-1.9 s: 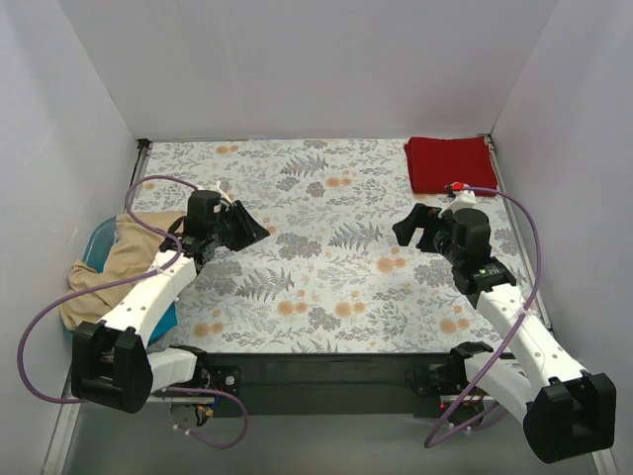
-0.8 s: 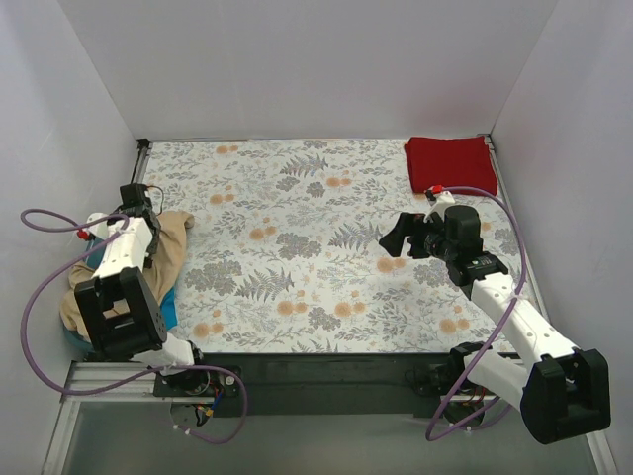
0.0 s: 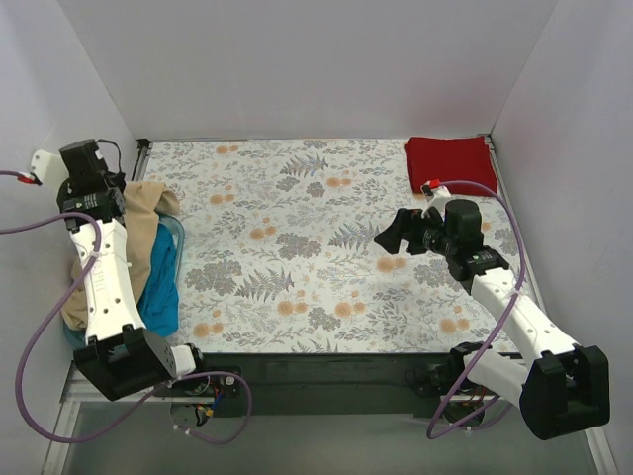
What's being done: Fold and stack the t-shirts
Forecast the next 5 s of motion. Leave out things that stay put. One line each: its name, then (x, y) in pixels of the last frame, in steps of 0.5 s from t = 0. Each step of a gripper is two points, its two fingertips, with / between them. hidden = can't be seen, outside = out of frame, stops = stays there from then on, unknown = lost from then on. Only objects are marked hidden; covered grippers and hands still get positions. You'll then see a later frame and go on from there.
tan t-shirt: (117, 249) (177, 146) (275, 191) (307, 217) (302, 223) (298, 220) (294, 217) (292, 238) (293, 241) (294, 241) (352, 243)
robot's left gripper: (110, 187)/(111, 183) (188, 91)/(190, 89) (293, 136)/(295, 135) (258, 211)/(269, 199) (316, 244)/(329, 239) (325, 268)/(335, 267) (269, 226)/(271, 224) (226, 221)/(228, 220) (264, 257)/(276, 252) (259, 268)/(270, 263) (312, 216)/(330, 215)
robot's right gripper: (376, 237)/(399, 235) (375, 233)/(398, 230) (379, 225)/(404, 222) (363, 246)/(387, 243) (369, 254)/(386, 254) (360, 262)/(363, 262) (313, 260)/(313, 260) (324, 239)/(340, 236) (328, 274)/(346, 271) (343, 261)/(343, 261) (405, 240)/(405, 240)

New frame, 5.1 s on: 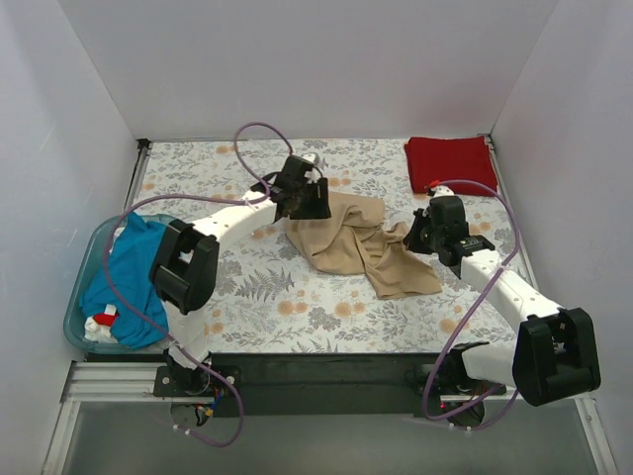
tan t-shirt: (360, 243) (361, 245) (363, 246) (348, 210) (342, 240) (332, 241) (332, 241) (332, 241) (332, 236) (334, 163) (342, 168)
robot's left gripper: (312, 216)/(330, 215) (344, 203)/(364, 213) (334, 202)/(337, 203) (251, 228)/(255, 225) (258, 236)/(264, 229) (259, 223)/(275, 213) (269, 215)/(281, 211) (269, 216)/(279, 212) (271, 190)/(273, 189) (225, 88)/(227, 87) (212, 179)/(215, 176)
robot's right gripper: (405, 240)/(405, 240) (409, 245)/(409, 245) (417, 231)/(417, 231) (454, 204)/(454, 204) (448, 215)/(448, 215) (446, 216)/(446, 216) (444, 217)/(444, 217) (442, 217)/(442, 217) (441, 210)/(441, 210) (457, 109)/(457, 109) (455, 182)/(455, 182)

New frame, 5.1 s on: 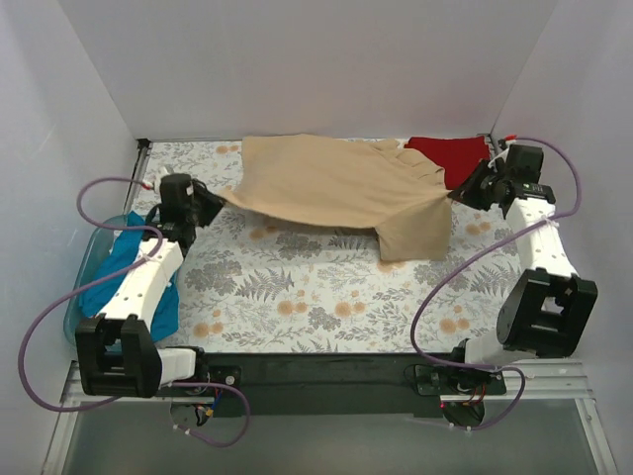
tan t-shirt: (346, 188) (341, 200) (341, 201) (340, 203) (332, 211) (332, 211) (334, 213) (335, 215) (335, 215) (335, 215) (334, 206)
robot's left gripper: (221, 208)/(225, 201) (226, 261)/(234, 249) (230, 255)/(238, 244) (229, 251)/(230, 249) (206, 254)/(207, 251) (208, 253)/(210, 250) (208, 248)/(210, 245) (209, 248)/(210, 246) (210, 248)/(211, 246) (211, 247)/(212, 245) (210, 232)/(211, 230)
robot's right gripper: (451, 194)/(451, 194) (439, 228)/(455, 238) (439, 237)/(455, 246) (439, 235)/(455, 245) (425, 246)/(440, 253) (414, 273)/(425, 277) (404, 291)/(404, 291) (413, 280)/(435, 289) (423, 263)/(434, 270) (423, 257)/(432, 263) (431, 232)/(431, 232)

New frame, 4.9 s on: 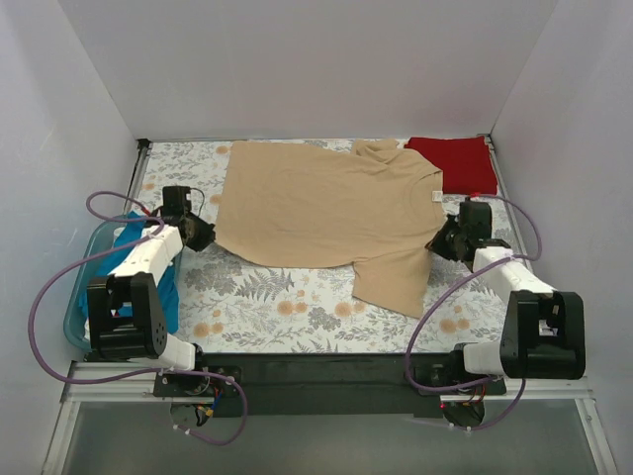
tan t-shirt: (335, 214) (329, 175) (324, 199) (325, 130) (330, 109) (326, 169) (326, 208) (329, 215) (326, 225) (326, 228) (324, 231)
robot's left gripper: (211, 239)/(213, 237) (177, 160)/(179, 157) (123, 97)/(124, 95) (183, 73)/(184, 71) (158, 36)/(159, 34) (205, 198)/(206, 195) (206, 232)/(207, 230) (203, 249)/(204, 247) (194, 252)/(195, 250) (188, 263)/(189, 260) (187, 263)/(188, 261)
robot's right gripper: (429, 245)/(429, 245) (469, 158)/(469, 158) (519, 115)/(519, 115) (454, 91)/(454, 91) (455, 38)/(455, 38) (430, 203)/(430, 203) (430, 236)/(430, 236) (436, 264)/(436, 264) (439, 279)/(439, 279) (438, 287)/(438, 287) (434, 286)/(443, 293)

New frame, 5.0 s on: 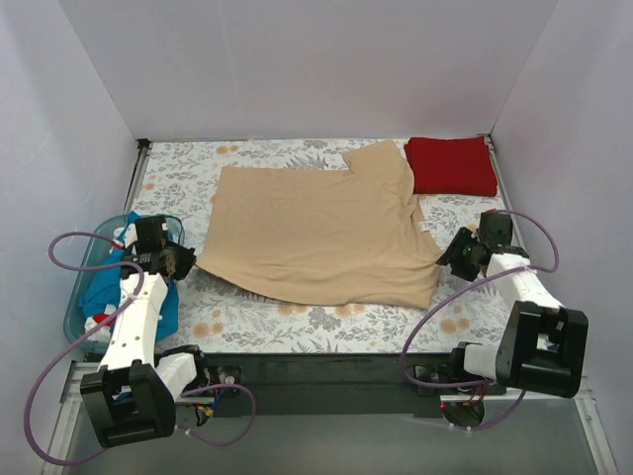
tan t-shirt: (324, 231) (324, 231) (324, 231) (327, 231) (328, 231) (328, 231) (328, 231) (329, 232) (329, 231) (329, 219) (330, 214)
robot's left gripper: (192, 262)/(193, 259) (197, 261)/(198, 258) (199, 262)/(200, 260) (200, 266)/(201, 263) (202, 264)/(203, 262) (204, 261)/(205, 259) (204, 261)/(205, 259) (204, 272)/(205, 270) (206, 269)/(207, 267) (208, 246)/(209, 244) (209, 233)/(210, 230)
robot's right gripper: (438, 262)/(451, 270) (426, 230)/(436, 234) (429, 230)/(429, 230) (435, 233)/(450, 238) (425, 267)/(444, 275) (427, 291)/(442, 301) (429, 307)/(431, 308) (439, 297)/(439, 297) (436, 285)/(436, 285) (432, 253)/(432, 253) (429, 243)/(429, 243)

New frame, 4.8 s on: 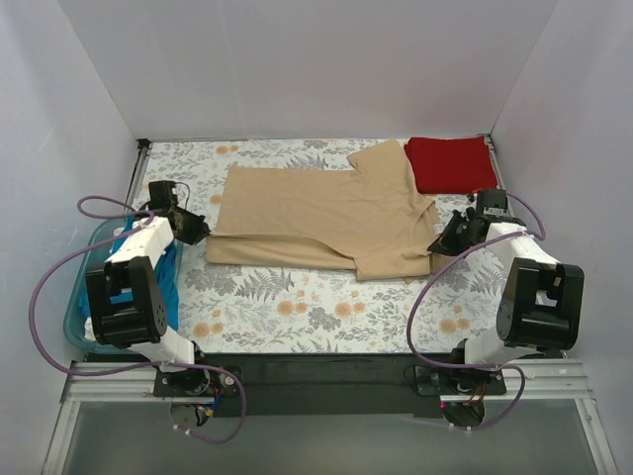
robot's left gripper: (207, 233)/(208, 231) (209, 231)/(210, 229) (210, 229)/(211, 226) (209, 227)/(214, 215) (206, 243)/(211, 233) (209, 247)/(214, 237) (212, 247)/(216, 239) (213, 248)/(216, 241) stops
robot's right gripper: (430, 248)/(430, 248) (430, 239)/(430, 239) (431, 237)/(431, 237) (426, 233)/(434, 239) (425, 252)/(435, 258) (410, 279)/(419, 282) (408, 271)/(414, 273) (414, 275)/(414, 275) (403, 227)/(403, 227) (403, 206)/(403, 206) (402, 199)/(402, 199)

